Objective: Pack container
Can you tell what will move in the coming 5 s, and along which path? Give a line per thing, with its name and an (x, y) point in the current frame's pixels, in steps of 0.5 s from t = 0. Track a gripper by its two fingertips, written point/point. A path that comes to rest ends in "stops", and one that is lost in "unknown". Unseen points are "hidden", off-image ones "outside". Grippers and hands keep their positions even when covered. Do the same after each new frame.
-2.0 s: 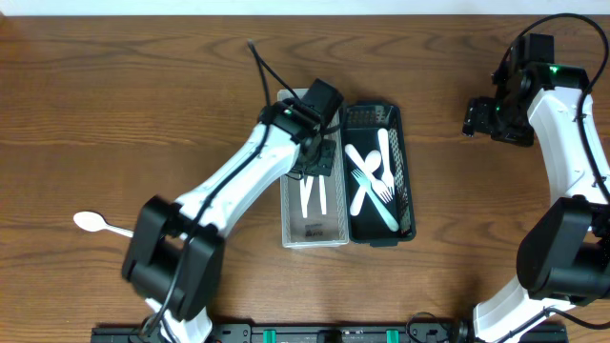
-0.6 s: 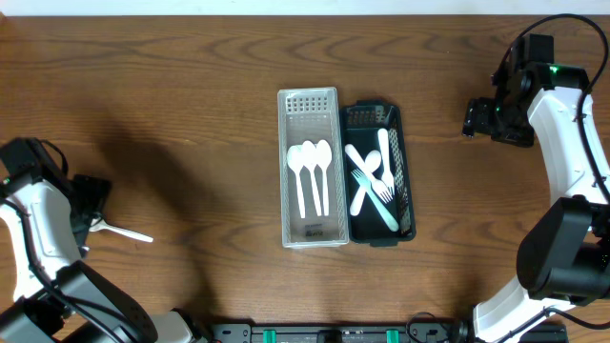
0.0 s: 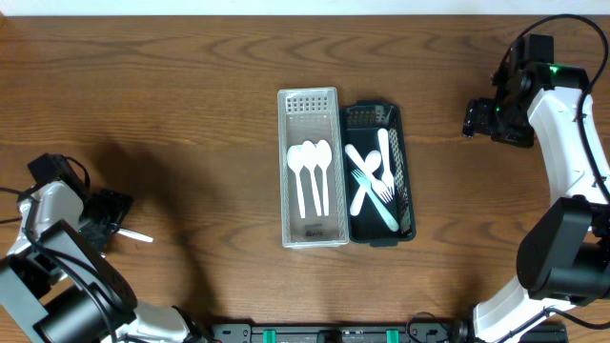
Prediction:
white plastic spoon: (112, 227) (113, 226) (114, 226) (119, 223) (156, 191) (240, 154) (288, 166) (293, 169) (307, 179) (307, 202) (307, 202)
robot's left gripper: (102, 253)/(124, 213) (104, 245)/(125, 212) (116, 230)/(121, 222) (119, 226)/(120, 225) (147, 194)/(148, 193) (261, 145)/(263, 145) (289, 167)/(290, 167) (291, 167)/(292, 167) (307, 171)/(308, 171) (297, 164)/(317, 166) (177, 114)/(224, 102)
robot's right gripper: (467, 130)/(503, 138) (467, 130)/(503, 139) (467, 131)/(503, 139) (467, 131)/(503, 139) (467, 131)/(503, 139) (467, 131)/(503, 139) (467, 131)/(503, 139) (467, 131)/(503, 139) (467, 131)/(503, 139) (467, 131)/(503, 139) (417, 86)/(463, 86)

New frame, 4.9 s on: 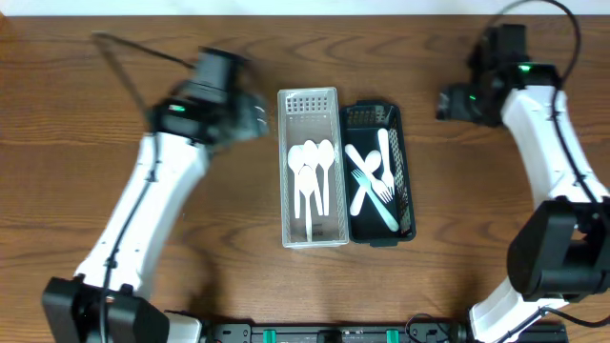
robot's left gripper: (198, 118)/(245, 109) (156, 123)/(203, 110) (153, 158)/(206, 148) (137, 227)/(191, 214) (136, 228)/(190, 214) (136, 228)/(190, 214) (136, 229)/(190, 214) (136, 229)/(190, 214) (136, 229)/(190, 215) (131, 220)/(184, 206) (163, 193)/(215, 193)
robot's right gripper: (434, 103)/(479, 107) (427, 73)/(475, 74) (469, 108)/(525, 116) (452, 204)/(504, 210) (449, 231)/(500, 236) (463, 223)/(518, 230) (460, 181)/(515, 185) (447, 189)/(500, 190) stops

